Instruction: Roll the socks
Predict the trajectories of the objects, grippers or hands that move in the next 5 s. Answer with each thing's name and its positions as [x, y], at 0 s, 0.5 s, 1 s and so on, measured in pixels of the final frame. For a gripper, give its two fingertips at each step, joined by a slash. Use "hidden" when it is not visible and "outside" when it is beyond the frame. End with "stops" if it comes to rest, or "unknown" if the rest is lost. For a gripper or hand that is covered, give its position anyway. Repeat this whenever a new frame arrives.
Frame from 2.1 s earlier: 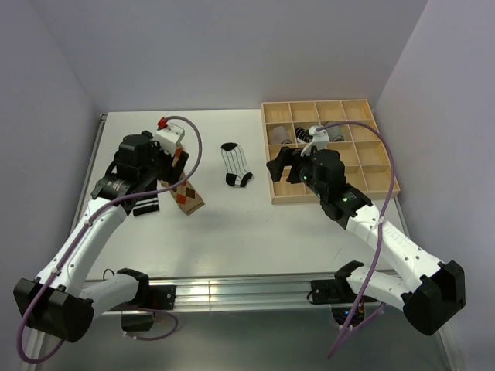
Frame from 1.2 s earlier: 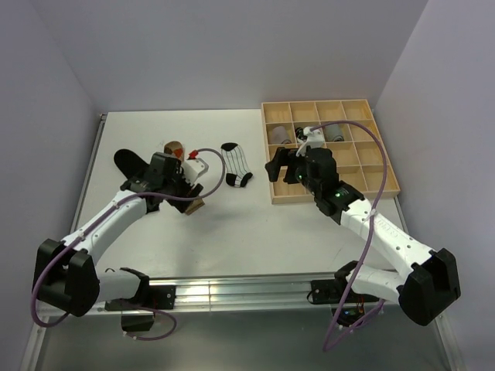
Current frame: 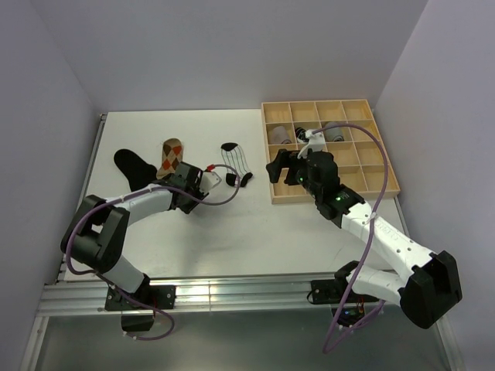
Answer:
brown argyle sock: [175, 175] [190, 186] [202, 199] [203, 198] [203, 198] [203, 198] [203, 197] stops
robot's left gripper: [186, 201]/[191, 206] [198, 215]/[199, 215] [199, 230]/[199, 230] [200, 230]/[200, 230] [200, 230]/[200, 230] [199, 230]/[200, 230] [199, 230]/[199, 230] [200, 220]/[201, 222] [187, 190]/[191, 193] [186, 189]/[194, 203] [200, 212]/[204, 229]
robot's right gripper: [268, 165]/[291, 164] [270, 167]/[293, 166] [259, 190]/[279, 183] [225, 221]/[239, 207] [208, 232]/[218, 216] [204, 234]/[214, 218] [202, 225]/[205, 221] [205, 218]/[205, 218] [208, 222]/[208, 222] stops

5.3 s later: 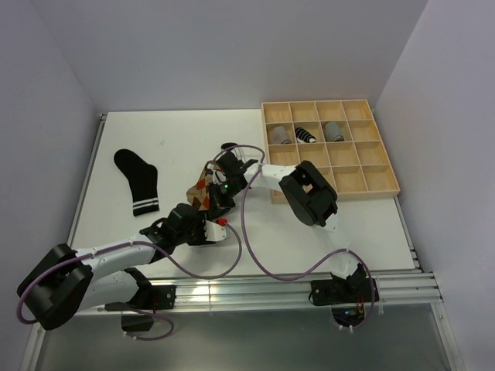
brown argyle sock: [204, 192] [205, 191] [207, 197] [207, 202] [206, 200] [206, 199] [206, 198] [207, 200] [206, 205] stops
robot's left gripper: [204, 216]/[206, 231] [208, 219]/[208, 222] [206, 222]/[206, 222] [203, 226]/[203, 226] [201, 226]/[201, 226] [202, 226]/[202, 226] [201, 226]/[201, 226] [198, 219]/[199, 219] [183, 192]/[184, 193] [179, 200]/[183, 207] [190, 216]/[193, 227]
robot's right gripper: [210, 221]/[210, 221] [211, 220]/[211, 220] [223, 215]/[234, 215] [235, 215]/[245, 212] [208, 228]/[217, 218] [198, 235]/[205, 223] [197, 230]/[202, 221] [199, 226]/[201, 222] [202, 229]/[203, 227] [200, 232]/[202, 231] [204, 231]/[205, 230]

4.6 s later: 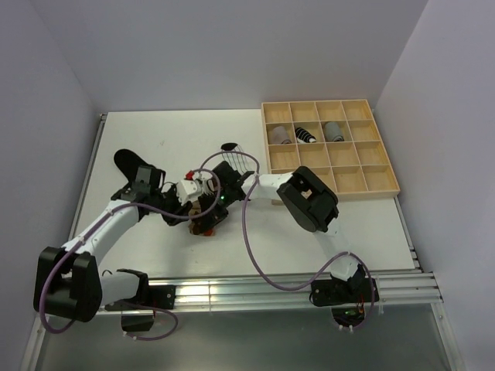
brown argyle sock: [206, 209] [206, 209] [207, 208] [211, 204] [205, 202] [203, 202] [201, 202] [200, 202] [199, 211] [200, 225] [202, 226]
robot's left gripper: [184, 208]/[188, 218] [194, 220]/[196, 231] [202, 227]/[202, 228] [199, 224]/[200, 225] [193, 222]/[194, 222] [193, 224]/[194, 224] [192, 224]/[193, 224] [191, 227]/[193, 227] [195, 213]/[198, 213] [193, 210]/[195, 211] [201, 216]/[202, 216]
robot's right gripper: [202, 232]/[204, 231] [204, 231]/[206, 230] [206, 230]/[208, 230] [222, 224]/[232, 221] [215, 236]/[226, 227] [194, 235]/[203, 221] [196, 233]/[203, 220] [199, 227]/[200, 225] [202, 239]/[203, 237] [209, 249]/[210, 248] [209, 250]/[209, 248]

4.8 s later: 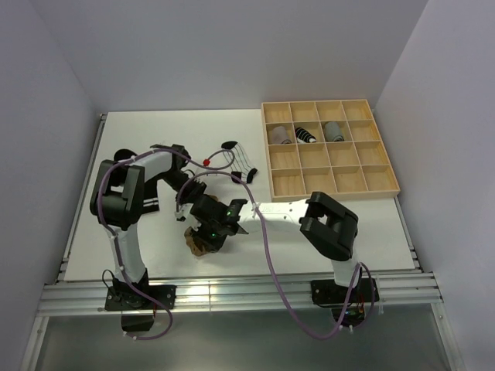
robot's left gripper: [199, 217]/[200, 218] [205, 207]/[206, 207] [208, 191]/[212, 193] [154, 158]/[161, 159] [179, 201]/[185, 216] [199, 231]/[202, 246] [202, 235]/[204, 245] [204, 240]/[204, 241] [204, 240]/[204, 241] [203, 239]/[204, 240] [202, 235]/[202, 236]
robot's right gripper: [209, 249]/[210, 248] [208, 250]/[209, 249] [210, 249]/[211, 248] [210, 247]/[211, 246] [209, 246]/[210, 246] [209, 246]/[210, 245] [209, 246]/[210, 246] [214, 231]/[218, 230] [214, 206]/[219, 206] [216, 201]/[223, 201] [224, 200]/[224, 200]

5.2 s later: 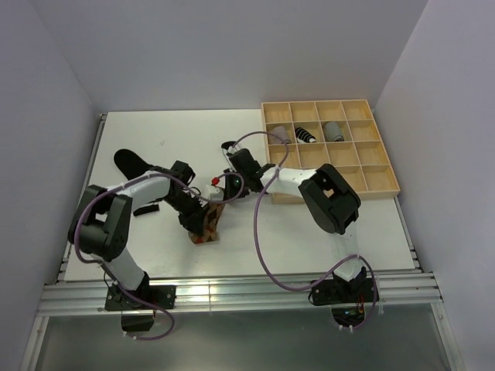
robot's left gripper: [202, 234]/[202, 235] [202, 233]/[202, 233] [202, 233]/[202, 233] [201, 233]/[202, 233] [200, 233]/[200, 233] [198, 231]/[199, 231] [198, 201]/[199, 201] [180, 187]/[184, 189] [187, 201]/[193, 215] [197, 217]/[199, 235] [201, 216]/[202, 235]
robot's right gripper: [225, 198]/[225, 198] [230, 198]/[236, 197] [211, 220]/[222, 211] [203, 240]/[210, 226] [202, 242]/[208, 228] [202, 237]/[204, 231] [206, 235]/[209, 229] [206, 231]/[209, 229] stops

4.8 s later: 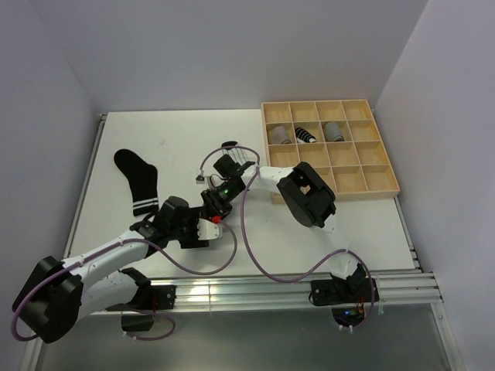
brown argyle sock: [207, 220] [207, 220] [209, 218] [213, 216] [217, 214] [214, 224] [214, 224] [213, 222] [211, 221] [210, 217] [209, 216]
robot's left gripper: [199, 216]/[201, 236] [203, 223]/[203, 229] [210, 226]/[210, 227] [209, 226]/[210, 228] [211, 228]/[212, 229] [209, 238]/[210, 238] [207, 238]/[208, 238] [206, 237]/[208, 237] [206, 228]/[209, 228] [202, 202]/[205, 203] [189, 197]/[195, 204]
robot's right gripper: [207, 229]/[210, 228] [208, 228]/[211, 227] [217, 228]/[224, 225] [240, 220]/[251, 217] [233, 220]/[244, 214] [216, 232]/[226, 220] [208, 246]/[216, 231] [207, 240]/[213, 229] [209, 231]/[213, 226] [210, 224]/[213, 222] [209, 223]/[211, 221]

